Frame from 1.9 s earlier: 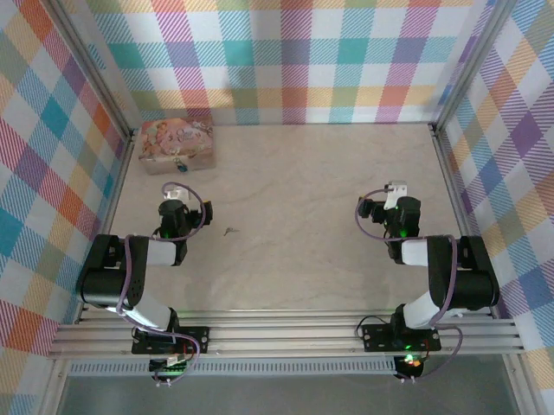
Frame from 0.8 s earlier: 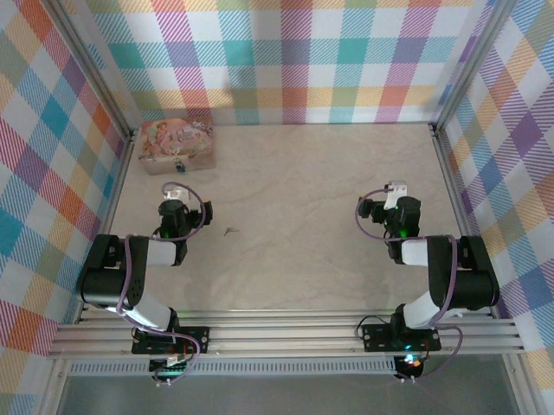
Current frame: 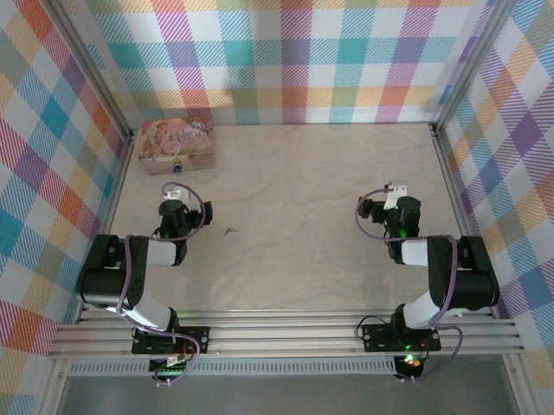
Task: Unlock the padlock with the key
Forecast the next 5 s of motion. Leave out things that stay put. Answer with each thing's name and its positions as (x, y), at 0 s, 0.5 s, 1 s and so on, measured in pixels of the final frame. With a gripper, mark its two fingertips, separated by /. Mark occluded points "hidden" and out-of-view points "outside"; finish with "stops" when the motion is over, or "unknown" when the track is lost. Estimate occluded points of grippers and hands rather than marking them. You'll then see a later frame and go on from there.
pink illustrated tin box: (177, 145) (177, 145) (177, 145) (180, 146) (186, 150) (230, 163) (248, 168) (252, 169) (275, 170) (307, 176) (341, 183)
small blue padlock: (178, 168) hidden (177, 168) (181, 169) (191, 173) (235, 188) (245, 194) (248, 195) (270, 196) (301, 202) (334, 210)
robot's left gripper: (175, 204)/(204, 202) (175, 178)/(204, 177) (189, 147)/(212, 145) (200, 148)/(218, 146) (213, 149)/(227, 146) (256, 168)/(270, 168) (261, 169)/(278, 168) (205, 158)/(220, 152) (233, 171)/(244, 165) (292, 180)/(304, 175) (304, 179)/(321, 175)
robot's right gripper: (365, 196)/(393, 196) (365, 187)/(393, 188) (352, 182)/(378, 189) (324, 196)/(349, 200) (323, 196)/(348, 202) (325, 198)/(348, 206) (311, 183)/(332, 191) (284, 171)/(303, 180) (291, 178)/(309, 187) (342, 202)/(359, 214) (349, 215)/(368, 229)

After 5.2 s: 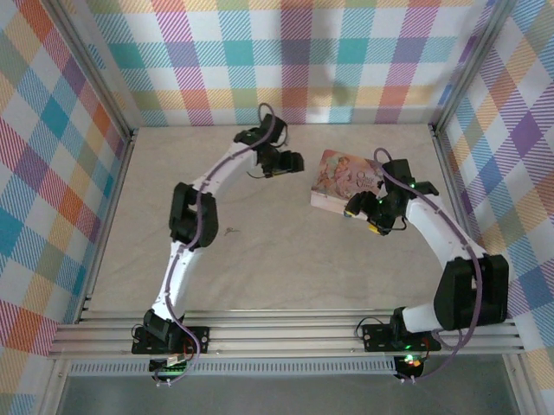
small silver keys on a ring: (230, 231) (230, 231) (230, 231) (230, 231) (230, 231) (231, 231) (237, 227) (247, 221) (266, 221) (270, 221) (276, 218)
robot's left gripper: (281, 173)/(298, 169) (215, 214)/(231, 210) (223, 217)/(235, 219) (226, 219)/(234, 227) (226, 224)/(232, 231) (231, 229)/(231, 229) (233, 230)/(233, 230) (244, 218)/(244, 218) (264, 220)/(264, 220) (266, 221)/(266, 221) (271, 216)/(271, 216)
robot's right gripper: (349, 212)/(367, 226) (315, 242)/(335, 250) (300, 248)/(321, 253) (304, 249)/(325, 254) (298, 244)/(321, 249) (299, 244)/(321, 249) (307, 240)/(322, 246) (288, 219)/(302, 229) (277, 205)/(289, 214) (273, 208)/(283, 214) (271, 208)/(276, 211)

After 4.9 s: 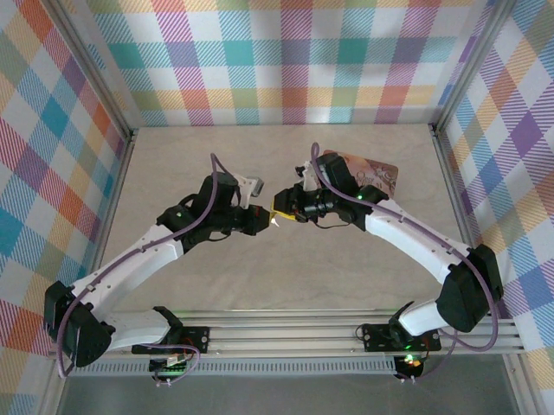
small silver keys on a ring: (274, 219) (283, 216) (292, 213) (300, 210) (302, 209) (302, 208) (299, 210) stops
robot's left gripper: (270, 218)/(270, 218) (274, 215)/(274, 215) (268, 207)/(279, 210) (296, 208)/(302, 209) (303, 206)/(303, 206) (302, 206)/(302, 206) (298, 207)/(298, 207) (297, 200)/(297, 200) (295, 201)/(295, 201) (287, 205)/(292, 208) (288, 207)/(290, 211)
robot's right gripper: (271, 208)/(277, 211) (277, 210)/(278, 210) (295, 203)/(295, 203) (302, 205)/(302, 205) (304, 204)/(304, 204) (304, 202)/(306, 203) (306, 189)/(312, 193) (305, 190)/(309, 194) (300, 192)/(300, 192) (300, 192)/(300, 192) (300, 198)/(300, 198)

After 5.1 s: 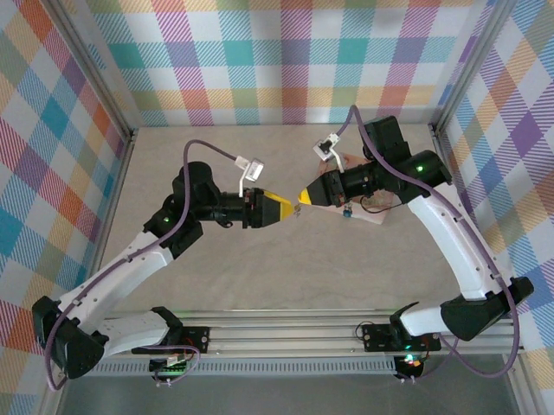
small silver keys on a ring: (298, 208) (297, 208) (296, 200) (297, 190) (302, 195) (304, 208) (305, 204) (302, 201) (297, 205) (294, 208) (289, 219)
robot's left gripper: (290, 205)/(293, 210) (297, 207)/(298, 208) (293, 207)/(293, 207) (291, 197)/(291, 197) (303, 194)/(303, 194) (300, 210)/(300, 210) (302, 207)/(302, 207) (298, 208)/(298, 208) (293, 207)/(293, 207) (289, 213)/(289, 213) (286, 218)/(286, 218)
robot's right gripper: (300, 199)/(300, 199) (299, 196)/(300, 196) (318, 172)/(327, 176) (323, 169)/(330, 176) (332, 191)/(345, 199) (336, 214)/(353, 219) (336, 215)/(355, 219) (336, 214)/(350, 217) (339, 208)/(351, 210) (341, 208)/(347, 209) (334, 208)/(339, 208)

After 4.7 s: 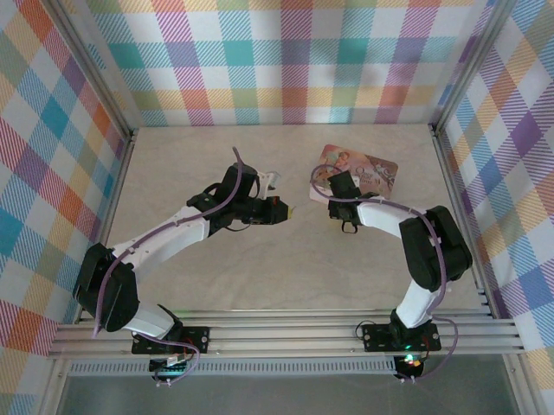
pink illustrated tin box: (353, 182) (340, 192) (339, 208) (337, 210) (335, 210) (331, 209) (330, 211) (330, 212) (335, 208) (336, 207) (336, 202)
small blue padlock: hidden hidden hidden hidden (329, 224) (325, 225) (317, 235) (314, 235) (320, 232) hidden hidden
small silver keys on a ring: (293, 209) (287, 225) (293, 228) (306, 232) (317, 235) (317, 234) (310, 241) (301, 248) (297, 251) (292, 251) (288, 251)
robot's left gripper: (289, 214)/(289, 214) (284, 228)/(284, 228) (290, 232)/(290, 232) (307, 235)/(307, 235) (314, 239)/(314, 239) (317, 236)/(317, 236) (311, 241)/(311, 241) (297, 254)/(297, 254) (295, 253)/(295, 253) (290, 253)/(290, 253) (284, 254)/(284, 254)
robot's right gripper: (339, 207)/(344, 208) (332, 216)/(336, 217) (337, 230)/(341, 231) (332, 224)/(336, 226) (329, 220)/(333, 222) (331, 222)/(331, 222) (333, 223)/(334, 223) (331, 252)/(331, 252) (343, 240)/(345, 241) (315, 241)/(333, 243) (313, 227)/(329, 230)

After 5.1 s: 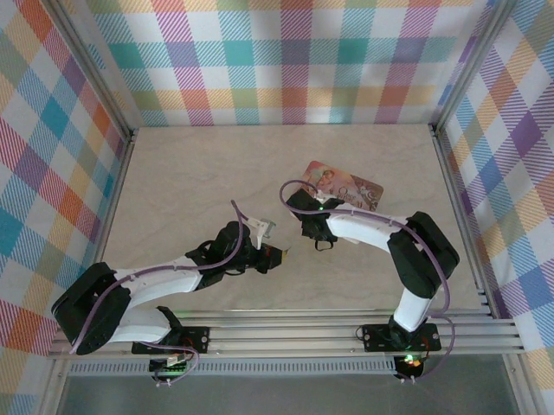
pink illustrated tin box: (336, 201) (336, 198) (336, 195) (334, 195) (333, 195) (334, 193) (335, 190) (335, 186) (336, 182) stops
small silver keys on a ring: (287, 251) (286, 253) (285, 254) (284, 253) (285, 252) (287, 251) (290, 248) (293, 245) stops
robot's left gripper: (284, 254)/(284, 254) (281, 256)/(281, 256) (281, 257)/(281, 257) (279, 257)/(279, 257) (282, 256)/(282, 256) (278, 258)/(278, 258) (276, 258)/(276, 259) (284, 250)/(284, 250) (293, 245)/(293, 245) stops
robot's right gripper: (314, 227)/(329, 229) (317, 222)/(329, 225) (322, 222)/(327, 223) (316, 222)/(318, 222) (320, 226)/(321, 226) (339, 241)/(340, 242) (350, 216)/(357, 220) (323, 216)/(339, 220) (312, 206)/(326, 210) (316, 205)/(325, 207) (318, 205)/(324, 206)

